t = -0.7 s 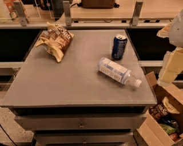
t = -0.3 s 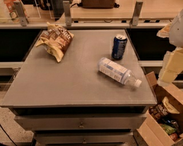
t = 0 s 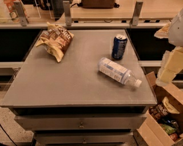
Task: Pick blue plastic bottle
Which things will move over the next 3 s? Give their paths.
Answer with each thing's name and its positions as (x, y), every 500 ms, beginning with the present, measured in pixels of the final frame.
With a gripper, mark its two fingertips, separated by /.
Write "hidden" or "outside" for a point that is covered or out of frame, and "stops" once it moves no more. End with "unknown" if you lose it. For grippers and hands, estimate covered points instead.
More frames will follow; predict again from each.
clear plastic bottle with blue label: (118, 72) (118, 72) (118, 72) (118, 72) (118, 72) (120, 70) (126, 61)
robot gripper: (160, 85)/(155, 35) (145, 87)/(141, 42) (130, 91)/(129, 50) (123, 92)/(126, 55) (120, 89)/(124, 62) (122, 84)/(126, 64) (129, 75)/(132, 55)

